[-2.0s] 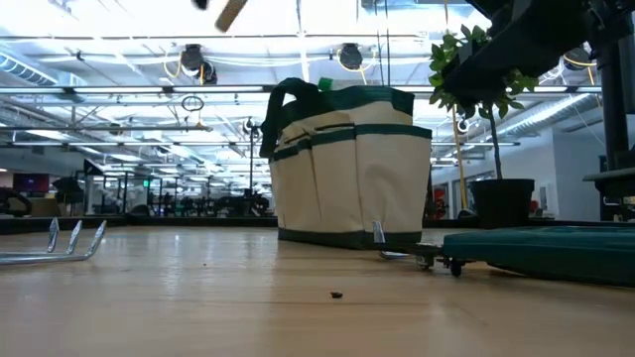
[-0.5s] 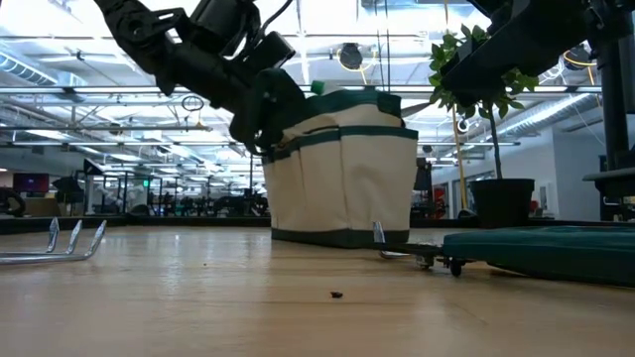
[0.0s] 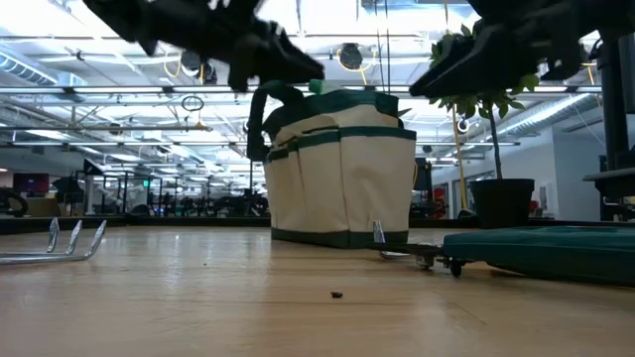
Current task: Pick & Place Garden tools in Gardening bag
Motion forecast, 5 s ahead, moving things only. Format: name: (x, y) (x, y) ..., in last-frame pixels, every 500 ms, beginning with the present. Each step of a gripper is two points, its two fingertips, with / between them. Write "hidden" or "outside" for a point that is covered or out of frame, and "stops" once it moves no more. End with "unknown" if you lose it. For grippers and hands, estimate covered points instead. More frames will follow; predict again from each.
canvas gardening bag: (337, 167) (337, 167) (337, 167) (337, 167) (337, 167) (337, 167) (329, 167) (321, 167) stops
white bottle with green cap: (342, 103) (342, 103) (342, 103) (342, 103) (342, 103) (342, 103) (334, 103) (326, 103) stops
robot's left gripper: (325, 67)/(325, 76) (287, 8)/(289, 6) (285, 16)/(286, 14) (285, 17)/(286, 16) (285, 17)/(286, 15) (285, 17)/(286, 15) (284, 18)/(285, 16) (240, 75)/(235, 60) (113, 132)/(76, 104) (98, 183)/(52, 176) (112, 181)/(74, 176)
robot's right gripper: (422, 94)/(410, 93) (404, 113)/(397, 101) (399, 115)/(397, 112) (387, 84)/(387, 84) (383, 59)/(383, 59) (382, 123)/(382, 123) (355, 131)/(353, 129) (361, 112)/(352, 108) (367, 61)/(361, 63) stops

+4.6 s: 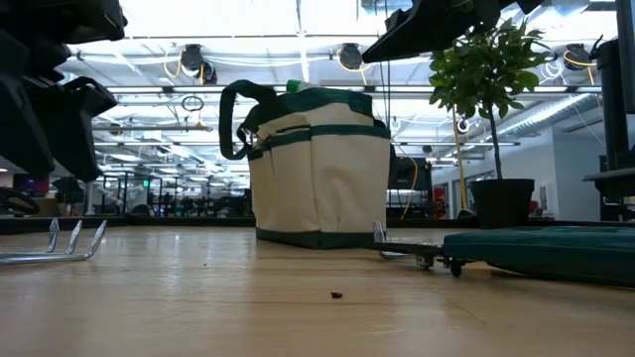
three-pronged hand rake: (30, 252) (30, 252) (30, 252) (34, 245) (63, 187) (165, 60) (262, 44) (293, 94) hidden hidden hidden
robot's left gripper: (102, 181)/(59, 175) (108, 192)/(71, 189) (106, 229)/(70, 231) (102, 251)/(90, 251) (150, 180)/(149, 180) (226, 11)/(225, 11) (272, 3)/(272, 3) (312, 83)/(312, 83) (329, 102)/(325, 107) (332, 99)/(323, 113) (311, 52)/(306, 71)
robot's right gripper: (369, 57)/(363, 59) (369, 57)/(363, 59) (369, 57)/(363, 59) (369, 57)/(363, 59) (369, 57)/(363, 60) (392, 102)/(386, 106) (412, 115)/(404, 120) (396, 94)/(389, 100) (396, 93)/(389, 100) (396, 93)/(389, 100) (403, 91)/(394, 96)

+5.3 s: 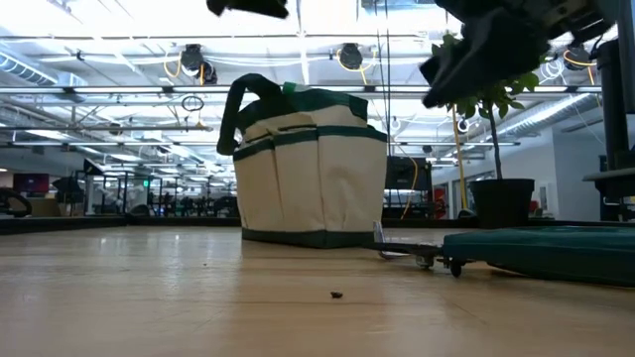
wooden-handled trowel: hidden hidden hidden hidden hidden hidden (505, 178) (423, 104) (341, 29) (323, 17) (320, 20)
robot's left gripper: (286, 2)/(287, 14) outside/(273, 2) (260, 22)/(257, 25) (215, 4)/outside (219, 54)/(209, 47) (220, 53)/(211, 46) (220, 53)/(211, 46) (220, 53)/(211, 46) (220, 53)/(211, 46) (248, 15)/(238, 6) outside
robot's right gripper: (434, 99)/(422, 105) (492, 122)/(469, 138) (548, 175)/(517, 190) (562, 215)/(534, 220) (572, 256)/(544, 254) (562, 256)/(552, 255) (497, 167)/(490, 170) (385, 26)/(383, 29) (332, 4)/(330, 7) (315, 7)/(311, 12) (318, 18)/(314, 23)

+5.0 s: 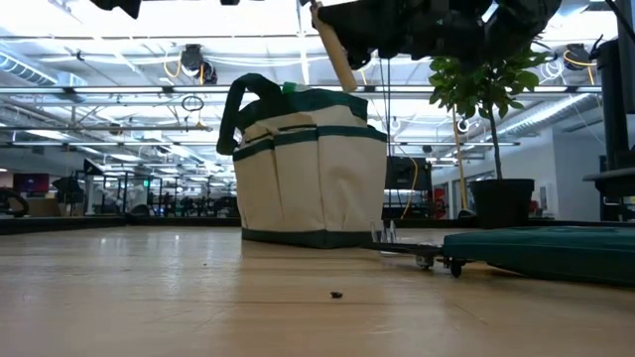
wooden-handled trowel: (320, 20) (321, 23) (321, 25) (310, 35) hidden hidden hidden hidden hidden hidden hidden
robot's left gripper: outside outside outside outside (257, 40)/(256, 40) (279, 106)/(279, 106) (299, 121)/(298, 121) (298, 127)/(297, 127) (305, 96)/(299, 98) (285, 53)/(281, 54) (282, 49)/(278, 48)
robot's right gripper: (318, 18)/(314, 23) (318, 18)/(315, 23) (321, 16)/(315, 24) (321, 20)/(312, 33) (333, 13)/(322, 29) (334, 16)/(323, 33) (335, 20)/(324, 36) (336, 18)/(324, 35) (342, 19)/(328, 37) (347, 31)/(332, 52) (404, 83)/(382, 103)

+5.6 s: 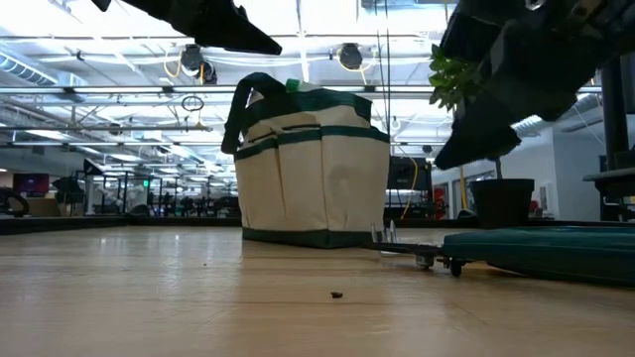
wooden-handled hand cultivator: (458, 248) (459, 248) (459, 248) (443, 203) (413, 128) (384, 64) (360, 43) (337, 21) (325, 6) (331, 3) (331, 9)
robot's left gripper: (282, 49)/(279, 48) (282, 50)/(279, 47) (282, 50)/(279, 47) (282, 50)/(279, 47) (281, 52)/(278, 49) (282, 49)/(278, 43) (284, 45)/(280, 39) (308, 1)/outside outside outside outside
robot's right gripper: (450, 144)/(435, 168) (464, 230)/(448, 238) (482, 270)/(456, 262) (462, 259)/(455, 256) (413, 143)/(409, 143) (371, 68)/(370, 66) outside (315, 7)/(314, 10) (317, 3)/(315, 9) outside outside/(317, 10)

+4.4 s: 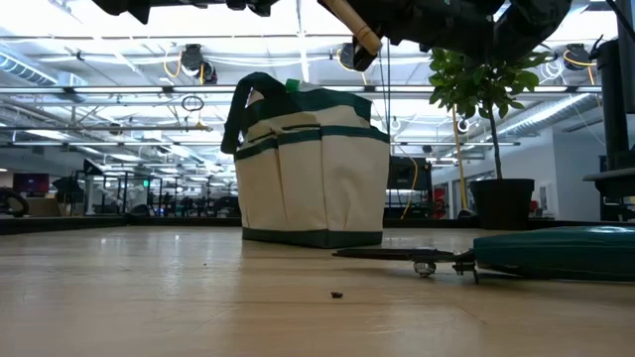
wooden-handled hand cultivator: (330, 3) (332, 3) (323, 32) (313, 61) (288, 92) (283, 97) (297, 115) hidden hidden hidden hidden
robot's left gripper: outside outside (309, 2)/(309, 1) (301, 29)/(301, 28) (276, 66)/(276, 66) (270, 76)/(270, 75) (285, 116)/(285, 116) (287, 145)/(286, 144) (290, 146)/(287, 145) (290, 142)/(286, 139) (279, 100)/(276, 95)
robot's right gripper: outside/(319, 0) outside/(318, 5) (321, 40)/(315, 56) (324, 92)/(323, 103) (327, 101)/(327, 112) (328, 105)/(328, 117) (328, 104)/(328, 117) (328, 100)/(327, 114) (329, 101)/(328, 115) (332, 90)/(331, 105) (390, 127)/(387, 137)

